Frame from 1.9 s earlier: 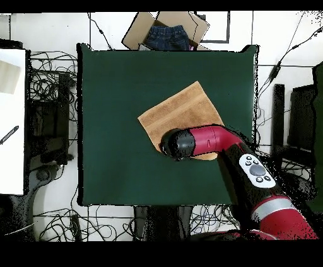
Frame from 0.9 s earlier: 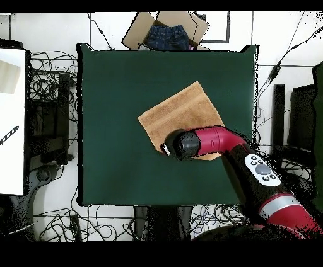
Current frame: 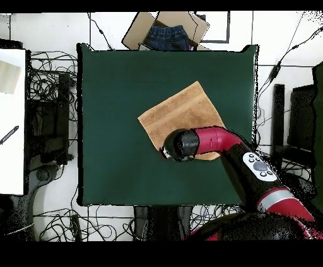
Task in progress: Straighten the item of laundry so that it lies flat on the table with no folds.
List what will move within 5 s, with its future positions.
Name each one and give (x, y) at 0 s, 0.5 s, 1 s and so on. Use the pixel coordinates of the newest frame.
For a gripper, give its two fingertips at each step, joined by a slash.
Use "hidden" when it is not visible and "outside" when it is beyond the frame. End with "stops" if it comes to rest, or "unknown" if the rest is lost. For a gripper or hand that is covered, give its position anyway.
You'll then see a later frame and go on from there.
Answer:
gripper: (166, 152)/(173, 146) (168, 149)/(175, 144) (167, 144)/(174, 138) (169, 142)/(175, 136) (175, 140)/(182, 133) (178, 137)/(185, 130) (181, 128)/(188, 122) (184, 136)/(191, 130) (185, 152)/(192, 146) (182, 148)/(189, 141) (177, 139)/(184, 132)

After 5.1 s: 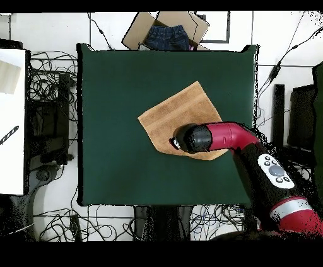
gripper: (176, 139)/(183, 132) (174, 144)/(181, 138) (176, 154)/(182, 147) (177, 163)/(183, 156) (174, 162)/(181, 156) (173, 163)/(180, 157) (172, 166)/(178, 160) (173, 165)/(179, 159) (181, 165)/(188, 159) (185, 166)/(192, 160) (178, 169)/(185, 163)

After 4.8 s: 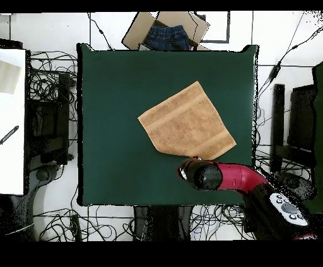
gripper: (182, 167)/(190, 162) (176, 169)/(183, 164) (174, 164)/(181, 158) (175, 162)/(182, 156) (175, 161)/(182, 156) (175, 161)/(182, 155) (180, 158)/(187, 153) (186, 152)/(194, 146) (182, 154)/(189, 149) (176, 155)/(184, 149) (174, 152)/(181, 146)

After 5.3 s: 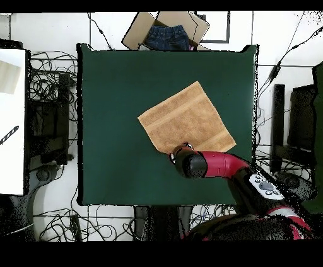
tan towel: (186, 125) (186, 125) (187, 124) (187, 124) (188, 125) (199, 131) (205, 135) (205, 140) (206, 142) (206, 142) (203, 142)
gripper: (174, 151)/(182, 146) (175, 151)/(181, 146) (179, 147)/(179, 147) (179, 147)/(179, 147) (184, 149)/(184, 149) (205, 154)/(205, 154) (210, 155)/(210, 155) (210, 160)/(210, 160) (213, 160)/(213, 160) (212, 160)/(212, 160) (203, 161)/(203, 161)

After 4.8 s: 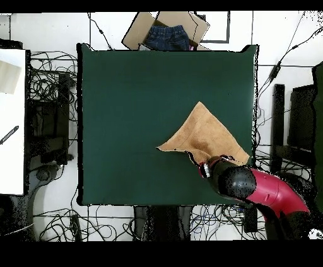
tan towel: (205, 142) (198, 143) (194, 143) (189, 147) (182, 154) (178, 158) (176, 161) stops
gripper: (210, 161)/(210, 160) (197, 162)/(197, 162) (191, 162)/(191, 162) (182, 166)/(182, 166) (171, 172)/(171, 172) (164, 177)/(164, 177) (157, 179)/(165, 176) (156, 179)/(165, 176) (160, 176)/(168, 173) (170, 172)/(180, 168) (179, 165)/(188, 162)

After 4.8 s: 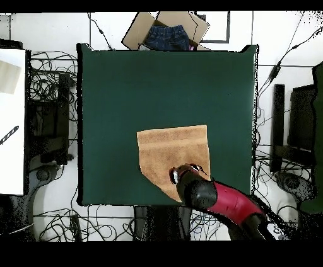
gripper: (176, 167)/(185, 164) (181, 160)/(190, 158) (184, 156)/(193, 154) (183, 157)/(192, 155) (184, 158)/(192, 155) (184, 158)/(193, 155) (185, 158)/(193, 154) (189, 154)/(197, 150) (203, 141)/(211, 137) (215, 129)/(225, 125) (209, 134)/(218, 130)

